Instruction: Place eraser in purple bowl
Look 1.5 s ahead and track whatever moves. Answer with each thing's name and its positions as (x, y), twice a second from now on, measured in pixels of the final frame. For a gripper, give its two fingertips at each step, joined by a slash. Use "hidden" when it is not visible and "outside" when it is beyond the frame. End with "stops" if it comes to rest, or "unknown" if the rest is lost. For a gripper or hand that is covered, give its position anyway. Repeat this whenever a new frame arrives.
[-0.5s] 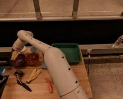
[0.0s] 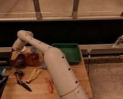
robot's right gripper: (11, 57)/(11, 55) (11, 60)/(11, 52) stops

